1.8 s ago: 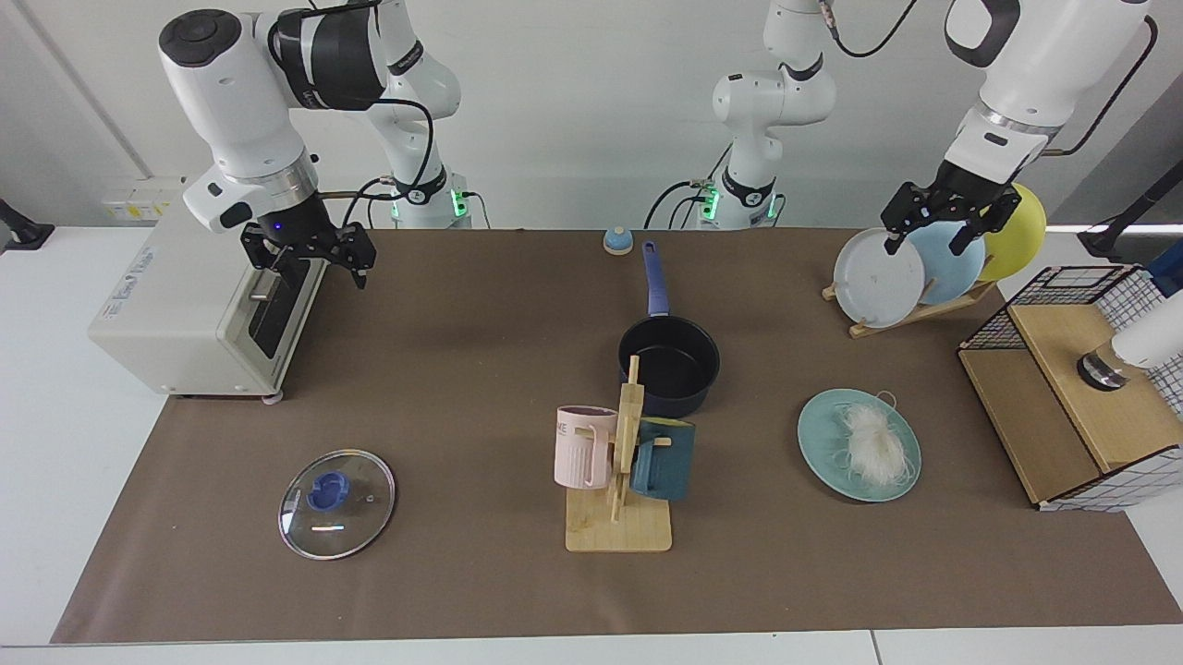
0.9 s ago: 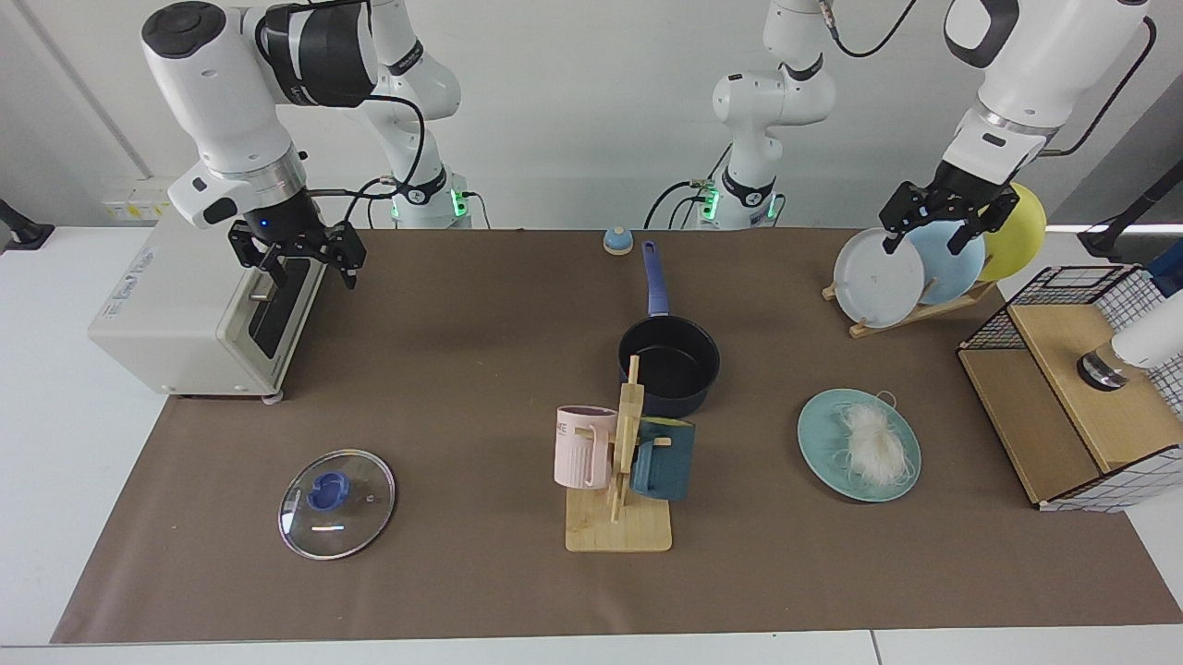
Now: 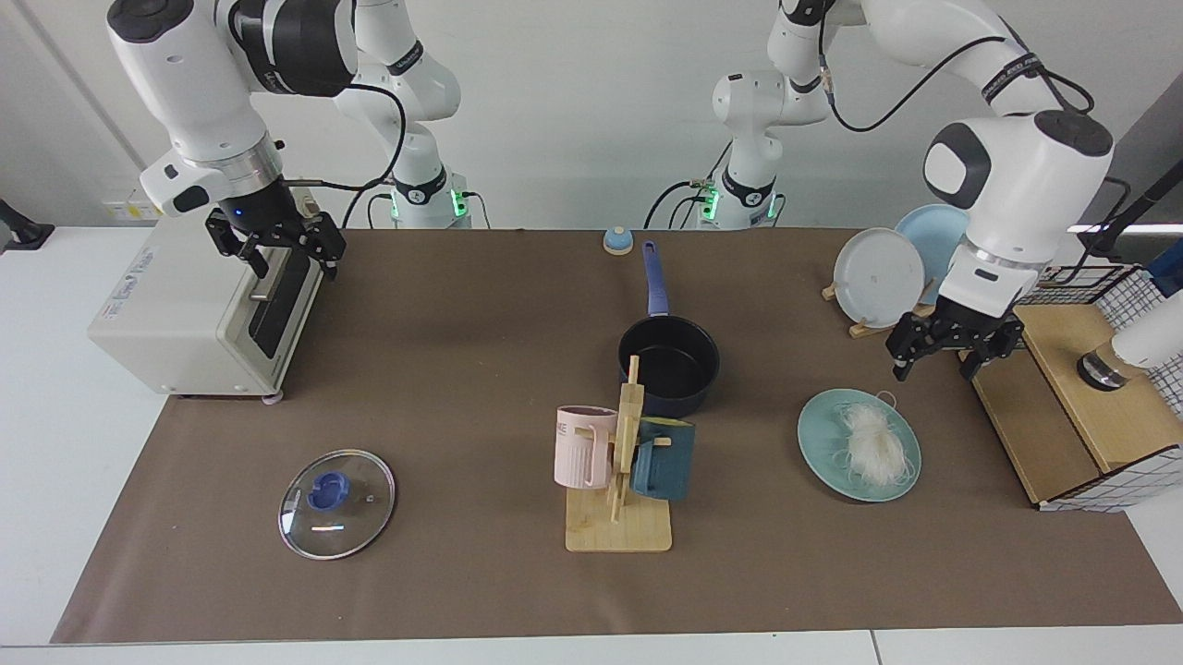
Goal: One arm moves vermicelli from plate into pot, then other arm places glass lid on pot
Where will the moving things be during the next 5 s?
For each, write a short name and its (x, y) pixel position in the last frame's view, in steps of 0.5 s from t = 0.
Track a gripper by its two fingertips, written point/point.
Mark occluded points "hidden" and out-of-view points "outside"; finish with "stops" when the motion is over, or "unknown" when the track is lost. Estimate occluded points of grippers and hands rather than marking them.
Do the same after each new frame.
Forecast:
white vermicelli bundle: (872, 445) (872, 445) (875, 450) (878, 454) (887, 422) (883, 382) (803, 352) (697, 348) (676, 364) (667, 372) (664, 371)
glass lid with blue knob: (336, 502) (336, 502) (336, 502) (336, 502) (336, 502) (336, 502) (336, 502) (337, 502) (328, 487) (322, 415) (335, 355)
robot's left gripper: (900, 376)/(962, 375) (856, 436)/(911, 435) (851, 447)/(902, 444) (843, 458)/(892, 454) (864, 440)/(888, 437) (835, 357)/(859, 355) (679, 340)/(702, 339) (661, 357)/(681, 356) (653, 373)/(673, 372) (661, 360)/(709, 356) (758, 313)/(816, 303)
robot's right gripper: (269, 276)/(333, 278) (259, 386)/(326, 389) (291, 485)/(350, 487) (300, 498)/(359, 499) (301, 503)/(359, 504) (302, 504)/(360, 505) (309, 506)/(356, 507) (309, 506)/(347, 507) (293, 467)/(333, 468) (297, 369)/(340, 368) (332, 351)/(374, 349)

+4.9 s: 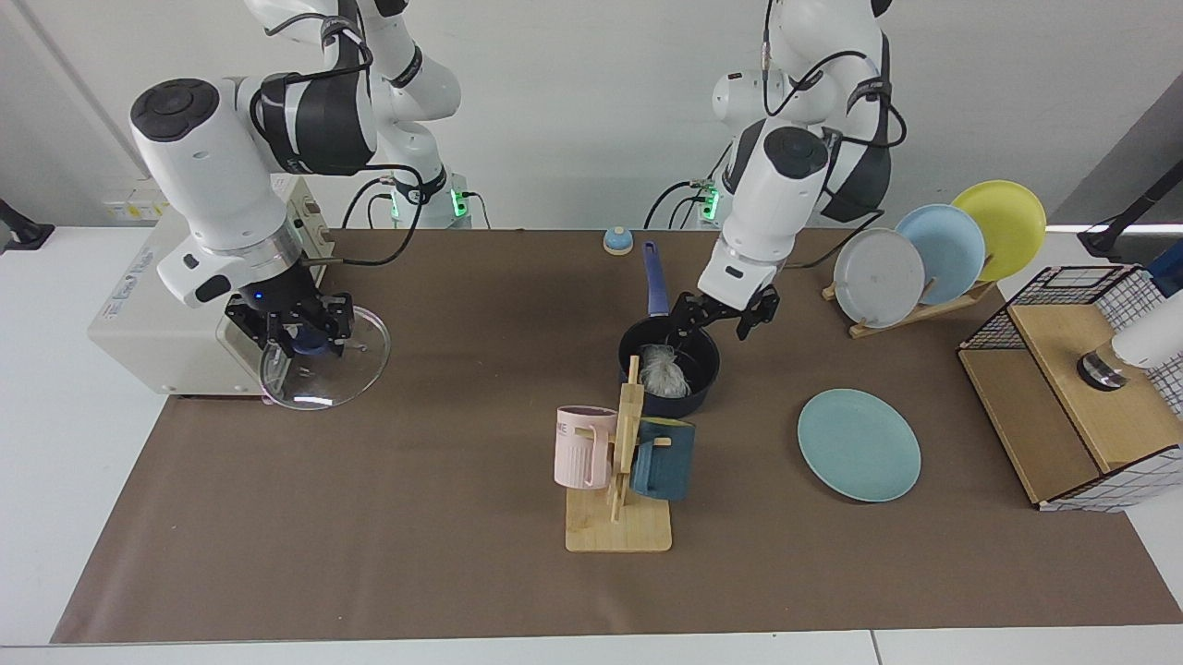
glass lid with blue knob: (323, 357) (430, 342) (539, 331) (634, 353) (668, 359) stops
robot's left gripper: (746, 318)/(802, 308) (834, 288)/(894, 282) (865, 289)/(922, 281) (884, 286)/(940, 277) (886, 284)/(943, 275) (895, 281)/(950, 271) (889, 273)/(947, 266) stops
robot's right gripper: (320, 352)/(362, 350) (497, 323)/(536, 323) (610, 352)/(646, 354) (639, 350)/(675, 350) (658, 358)/(692, 357) stops

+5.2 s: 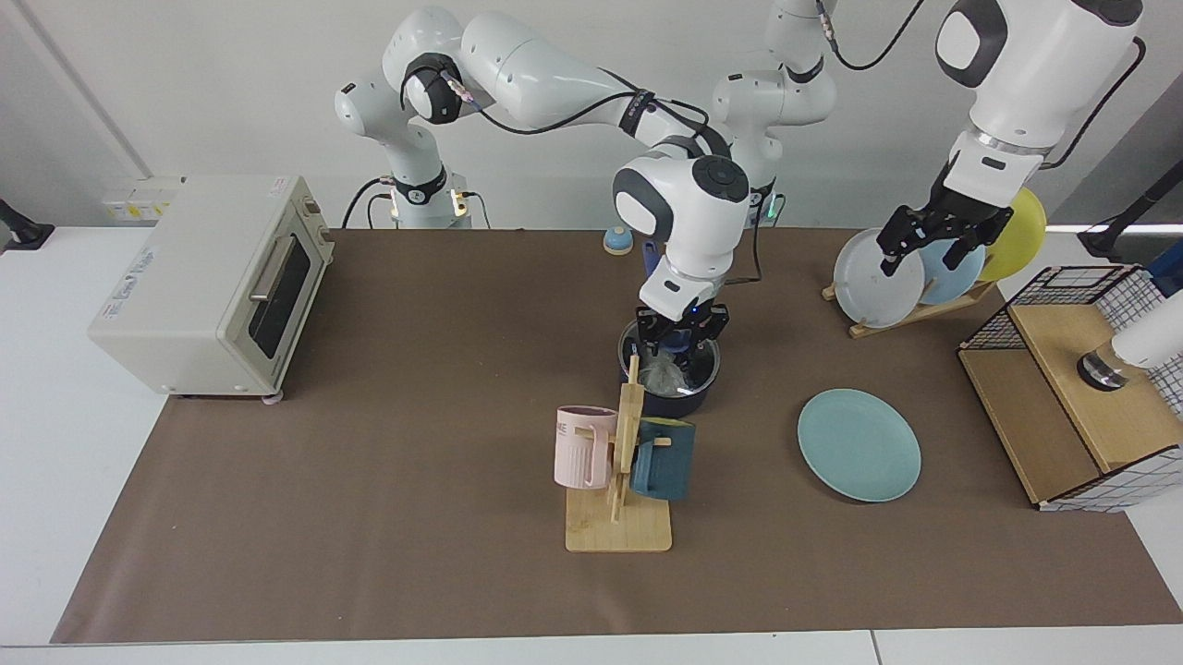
robot's right gripper: (655, 354)/(691, 352) (630, 326)/(687, 326) (458, 277)/(523, 284) (344, 306)/(407, 313) (309, 309)/(370, 317) (299, 310)/(361, 317) (282, 309)/(343, 317) (282, 308)/(342, 315) (271, 307)/(331, 316) stops

